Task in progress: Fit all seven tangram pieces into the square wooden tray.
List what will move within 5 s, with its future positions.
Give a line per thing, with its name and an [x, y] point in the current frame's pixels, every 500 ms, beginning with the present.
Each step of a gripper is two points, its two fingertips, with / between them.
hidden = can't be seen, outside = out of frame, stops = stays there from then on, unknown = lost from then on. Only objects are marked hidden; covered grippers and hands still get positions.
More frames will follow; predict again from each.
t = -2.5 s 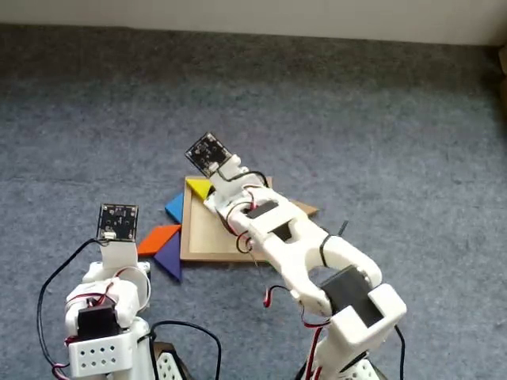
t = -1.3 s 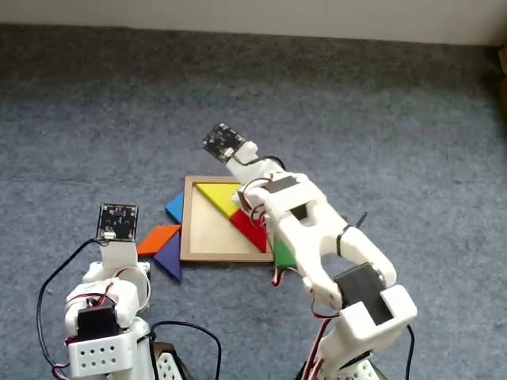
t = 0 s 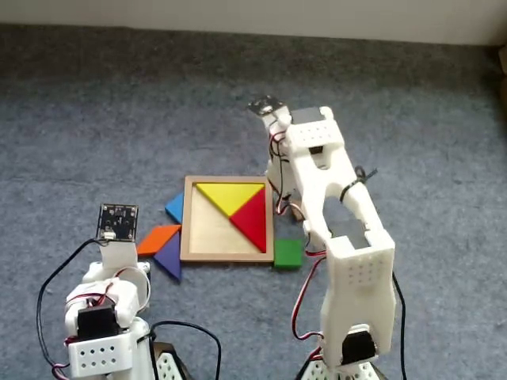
small tan triangle: [300, 210] [301, 210] [311, 211] hidden hidden hidden hidden hidden hidden hidden [318, 224]
right gripper: [284, 209]/[306, 199] [288, 214]/[309, 204] [300, 213]/[320, 204] [310, 225]/[330, 215] [320, 239]/[339, 228] [315, 243]/[335, 235] [311, 247]/[331, 241] [307, 249]/[328, 245] [308, 241]/[329, 237] [308, 234]/[329, 231] [308, 227]/[329, 225]

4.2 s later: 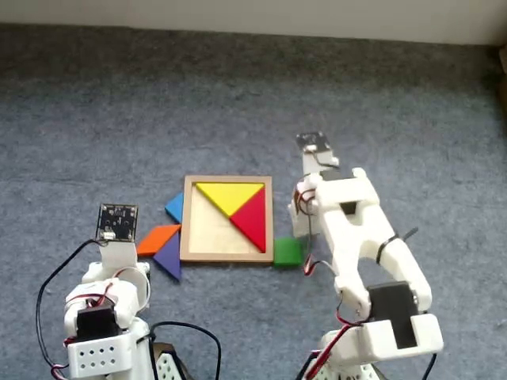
small tan triangle: hidden hidden [318, 224] hidden hidden hidden hidden hidden hidden [230, 239] [216, 240]
right gripper: [308, 238]/[329, 234] [308, 231]/[329, 228] [308, 224]/[328, 222] [306, 217]/[327, 215] [305, 210]/[325, 207] [271, 220]/[292, 216] [239, 237]/[260, 232] [231, 237]/[252, 238] [230, 233]/[250, 241] [223, 233]/[242, 243] [219, 237]/[241, 249]

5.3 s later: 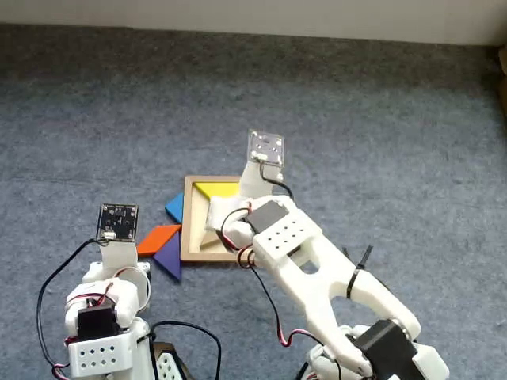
small tan triangle: [217, 240] hidden hidden [248, 245] stops
green square: hidden hidden hidden [288, 252] [288, 252] [290, 241] [296, 238] [299, 237] [300, 236] [300, 236] [290, 221]
right gripper: [223, 240]/[246, 243] [212, 250]/[236, 250] [229, 248]/[253, 249] [259, 252]/[283, 250] [276, 251]/[301, 248] [281, 243]/[306, 241] [286, 239]/[312, 239] [287, 236]/[313, 233] [286, 236]/[312, 231] [285, 237]/[312, 230] [276, 222]/[303, 217]

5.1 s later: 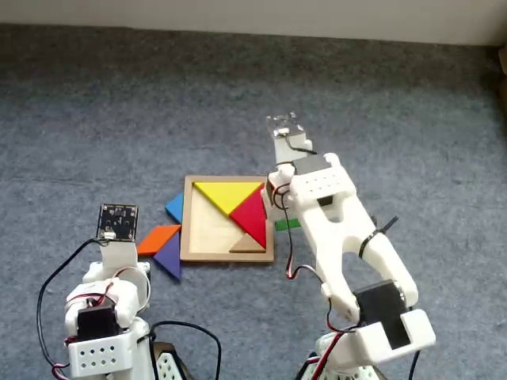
green square: [286, 216] hidden hidden [235, 240] hidden [236, 239] stops
left gripper: [116, 257]/[124, 257] [116, 257]/[124, 257] [116, 257]/[124, 257] [116, 257]/[124, 257] [116, 257]/[124, 257] [116, 257]/[124, 257] [116, 257]/[124, 257] [116, 257]/[124, 257] [116, 257]/[124, 257] [116, 257]/[124, 257] [108, 249]/[120, 251]
right gripper: [273, 218]/[299, 212] [223, 242]/[242, 225] [223, 248]/[243, 229] [223, 251]/[243, 232] [225, 250]/[245, 231] [229, 254]/[249, 235] [236, 257]/[257, 239] [256, 246]/[282, 230] [307, 251]/[337, 245] [322, 256]/[354, 254] [323, 257]/[356, 256]

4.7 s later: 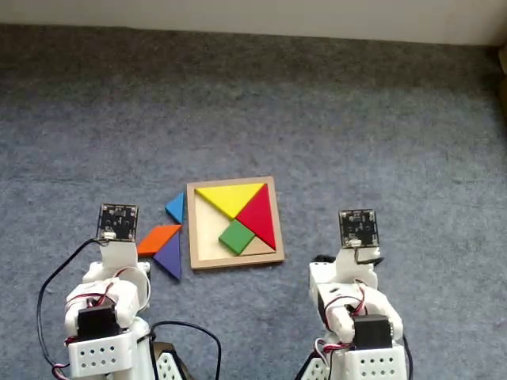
small blue triangle: [177, 208] [177, 208] [177, 208] [177, 208] [177, 208] [177, 208] hidden hidden hidden [169, 199] [185, 216]
left gripper: [116, 257]/[124, 257] [102, 244]/[117, 247] [89, 231]/[111, 237] [86, 231]/[112, 240] [99, 249]/[125, 263] [128, 242]/[154, 257] [147, 218]/[172, 231] [155, 201]/[178, 214] [156, 196]/[178, 209] [157, 190]/[178, 205] [178, 203]/[190, 221]

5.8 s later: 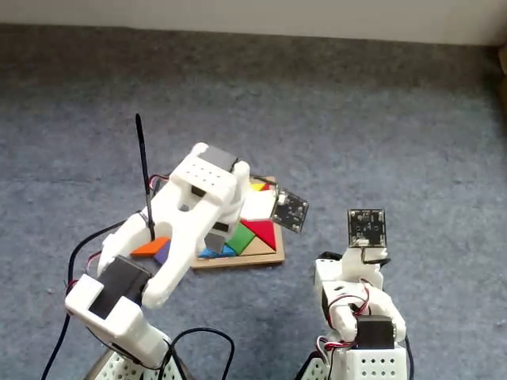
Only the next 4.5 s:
small tan triangle: [257, 248] [257, 248] [257, 247] [259, 240] [259, 228] [258, 222] stops
green square: [237, 237] [237, 237] [237, 236] [239, 229] [241, 217] [240, 210] stops
small blue triangle: [217, 251] [218, 252] [218, 250] [221, 242] [222, 228] [220, 219] stops
square wooden tray: [234, 222] [234, 222] [235, 221] [237, 215] [240, 203] [240, 196] stops
large yellow triangle: [231, 197] [231, 197] [231, 196] [233, 190] [237, 179] [241, 172] stops
large red triangle: [259, 217] [259, 217] [259, 216] [261, 209] [264, 199] [265, 193] stops
left gripper: [219, 234]/[213, 253] [214, 227]/[210, 246] [188, 240]/[198, 260] [184, 236]/[199, 255] [183, 227]/[199, 243] [182, 213]/[198, 227] [190, 207]/[206, 224] [211, 210]/[227, 227] [213, 209]/[230, 226] [213, 212]/[229, 230]

